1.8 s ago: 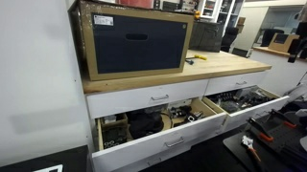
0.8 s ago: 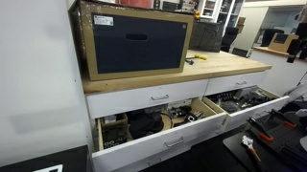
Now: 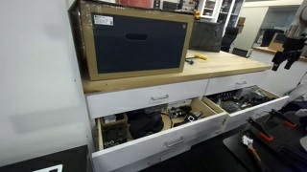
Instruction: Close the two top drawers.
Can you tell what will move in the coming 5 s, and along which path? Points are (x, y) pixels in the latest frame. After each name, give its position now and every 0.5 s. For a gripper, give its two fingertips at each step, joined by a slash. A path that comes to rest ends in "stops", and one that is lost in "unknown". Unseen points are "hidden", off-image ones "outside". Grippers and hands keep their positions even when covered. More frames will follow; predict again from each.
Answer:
white drawer with metal handle: (246, 106) (246, 106) (246, 106) (246, 106) (246, 106) (245, 106) (242, 104) (236, 101) (233, 99) (231, 99) (230, 98)
gripper: (285, 69)/(274, 70) (277, 77)/(267, 79) (273, 85)/(263, 88) (266, 95)/(261, 98) (267, 107)/(267, 108) (262, 110)/(262, 110) (256, 108)/(256, 108) (243, 101)/(243, 101) (235, 95)/(235, 95) (241, 98)/(241, 98) (253, 102)/(253, 102)

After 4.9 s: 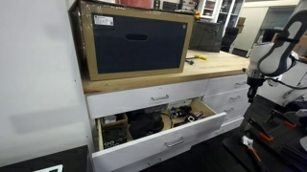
gripper: (250, 102)/(250, 102) (257, 93)/(257, 93) (264, 80)/(264, 80) (264, 62)/(264, 62) (274, 42)/(274, 42) (278, 27)/(278, 27) (281, 26)/(278, 26) (281, 26)/(278, 26) (281, 26)/(278, 26) (282, 30)/(276, 30) (266, 44)/(256, 45)

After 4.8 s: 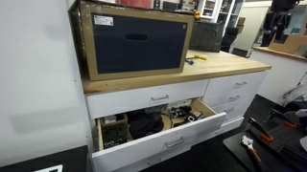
gripper: (276, 39)/(266, 40) (251, 51)/(240, 53) (232, 63)/(221, 65) (224, 72)/(213, 75) (220, 83)/(210, 88) (217, 93)/(206, 99) (216, 101)/(204, 108) (208, 100)/(196, 106) (200, 104)/(187, 108) (196, 112)/(183, 115) (197, 122)/(186, 126)

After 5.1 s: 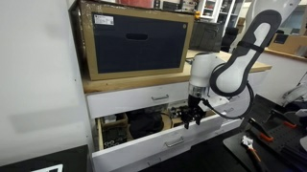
white drawer with metal handle: (155, 133) (155, 133) (155, 133) (155, 133) (154, 130) (150, 124) (149, 122) (148, 120) (147, 118) stops
gripper: (196, 123)/(186, 127) (191, 129)/(189, 131) (186, 131)/(186, 132) (183, 133)/(183, 133) (180, 129)/(180, 129) (173, 116)/(173, 116) (170, 109)/(170, 109) (176, 116)/(176, 116) (182, 110)/(182, 110) (187, 105)/(187, 105) (186, 104)/(186, 104)

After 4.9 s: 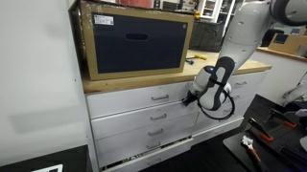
gripper: (186, 104)/(186, 104) (185, 104)/(185, 104) (191, 104)/(191, 104) (204, 97)/(204, 97) (217, 92)/(217, 92) (218, 87)/(218, 87) (216, 82)/(216, 82) (218, 81)/(218, 81) (218, 81)/(218, 81) (224, 87)/(224, 87) (234, 86)/(234, 86)

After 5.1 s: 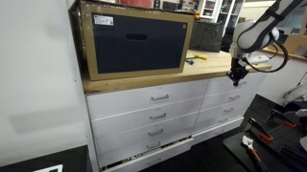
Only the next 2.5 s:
gripper: (235, 86)/(235, 86) (238, 72)/(238, 72) (245, 50)/(245, 50) (250, 37)/(250, 36) (257, 20)/(257, 20) (273, 3)/(270, 3)

